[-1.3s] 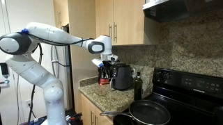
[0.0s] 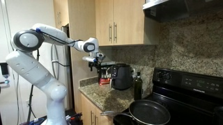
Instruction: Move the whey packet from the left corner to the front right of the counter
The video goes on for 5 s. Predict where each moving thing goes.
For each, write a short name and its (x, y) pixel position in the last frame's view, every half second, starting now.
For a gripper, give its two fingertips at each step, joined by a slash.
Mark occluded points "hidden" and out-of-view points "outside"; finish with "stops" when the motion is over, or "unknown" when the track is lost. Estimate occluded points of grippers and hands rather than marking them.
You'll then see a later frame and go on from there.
black and red whey packet: (107, 74) (107, 74) (107, 74) (107, 74) (107, 74) (107, 74) (107, 74) (107, 74) (106, 75) (103, 76) (100, 75)
gripper: (98, 73)/(92, 71) (91, 70)/(86, 68) (93, 69)/(88, 66) (98, 65)/(95, 62) (100, 65)/(98, 62) (106, 65)/(104, 62) (104, 67)/(103, 64) (104, 67)/(104, 66) (105, 67)/(104, 67) (102, 67)/(102, 67) (99, 67)/(99, 66)

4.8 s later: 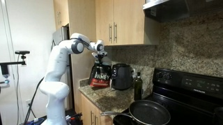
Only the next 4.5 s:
black and red whey packet: (101, 76) (99, 74) (97, 73) (97, 71) (103, 70) (108, 85) (121, 88) (123, 89) stops
gripper: (100, 67)/(100, 66) (98, 66)/(98, 66) (96, 63)/(96, 63) (97, 59)/(97, 59) (101, 55)/(101, 55) (108, 75)/(108, 75) (118, 77)/(118, 76) (120, 77)/(120, 77) (120, 79)/(120, 79) (119, 77)/(119, 77)

